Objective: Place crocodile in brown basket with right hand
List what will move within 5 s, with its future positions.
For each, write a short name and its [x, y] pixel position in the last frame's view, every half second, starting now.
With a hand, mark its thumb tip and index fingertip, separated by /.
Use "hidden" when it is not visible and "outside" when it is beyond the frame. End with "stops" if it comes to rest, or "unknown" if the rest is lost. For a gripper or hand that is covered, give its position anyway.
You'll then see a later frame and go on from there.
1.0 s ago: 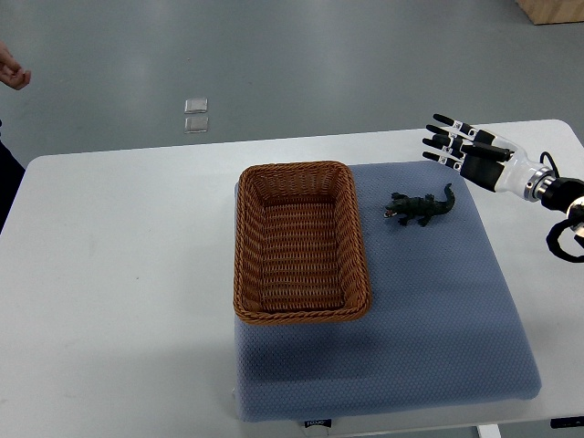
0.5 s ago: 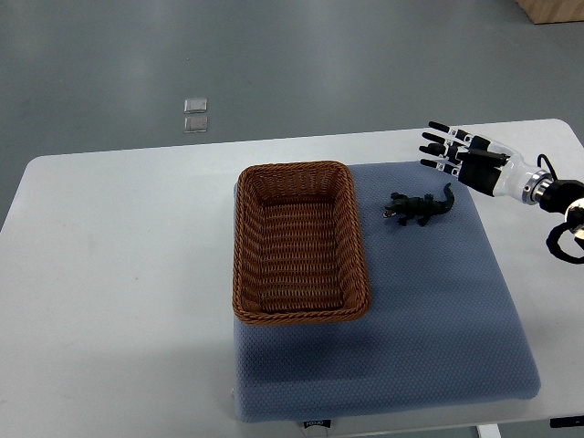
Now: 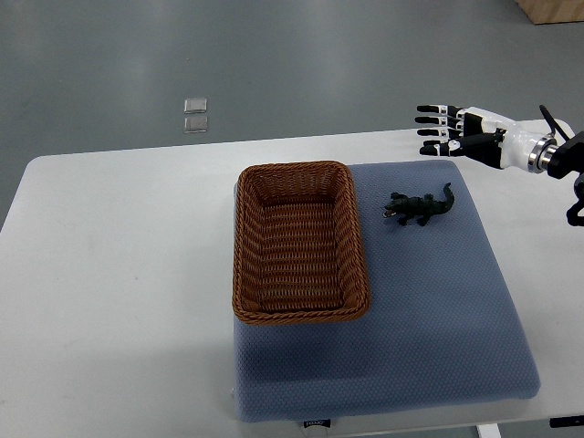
dark green toy crocodile: [419, 206] [419, 206] [419, 206] [419, 206] [418, 205] [417, 203] [416, 198] [403, 185] [384, 165] [342, 171] [299, 208]
right five-fingered robot hand: [422, 151]/[418, 109] [434, 179]/[414, 125] [431, 199]/[398, 149] [425, 215]/[393, 165] [422, 216]/[395, 177] [420, 214]/[399, 188] [420, 210]/[400, 189] [410, 197]/[388, 176] [392, 178]/[367, 156] [354, 184]/[326, 161] [313, 219]/[282, 192]

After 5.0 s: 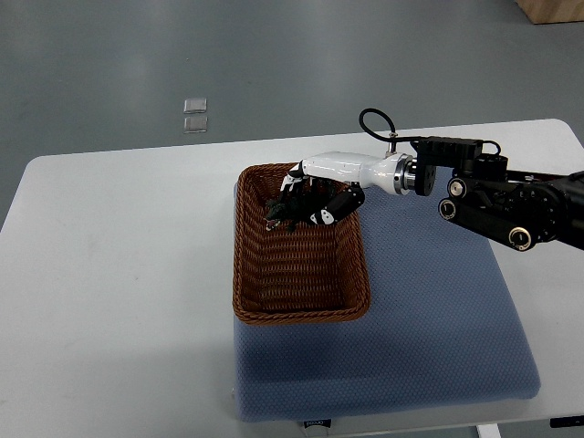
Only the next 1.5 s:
dark green toy crocodile: [299, 208] [305, 234] stops
right five-fingered robot hand: [313, 219]/[282, 193] [323, 242]/[271, 189] [350, 170]/[338, 108] [415, 145]/[394, 113]

